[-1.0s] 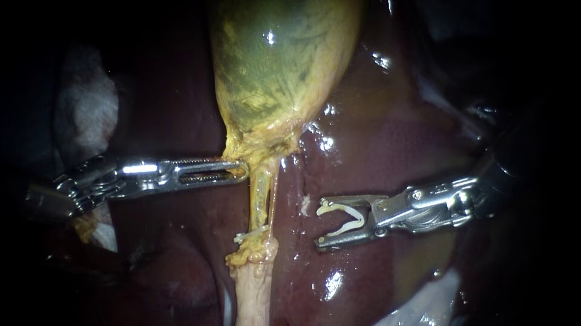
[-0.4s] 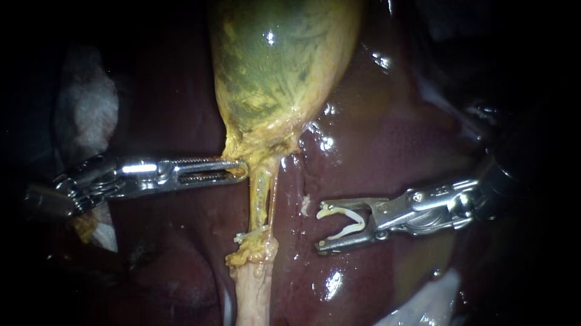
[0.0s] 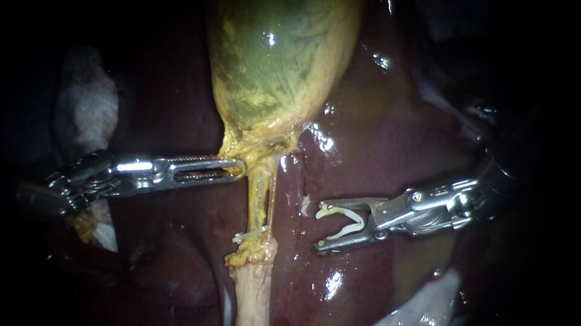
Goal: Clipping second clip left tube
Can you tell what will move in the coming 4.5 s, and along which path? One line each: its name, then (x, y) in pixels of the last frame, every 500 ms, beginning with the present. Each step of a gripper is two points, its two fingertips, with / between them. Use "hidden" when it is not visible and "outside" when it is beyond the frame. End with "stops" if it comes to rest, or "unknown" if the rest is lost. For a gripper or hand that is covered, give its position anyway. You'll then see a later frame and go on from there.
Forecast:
white surgical clip: (343, 224) (326, 223) (284, 220) (275, 213) (268, 208) (261, 210) (249, 214) (242, 220) (244, 223) (245, 225)
left gripper: (245, 167)/(243, 171) (229, 155)/(227, 159) (229, 156)/(227, 160) (229, 157)/(227, 161) (230, 158)/(228, 162) stops
right gripper: (320, 204)/(315, 248) (302, 203)/(299, 248) (264, 203)/(254, 245) (258, 197)/(246, 233) (254, 194)/(241, 224) (249, 199)/(234, 225) (235, 204)/(220, 228) (223, 212)/(213, 233) (223, 220)/(219, 231) (224, 223)/(222, 231)

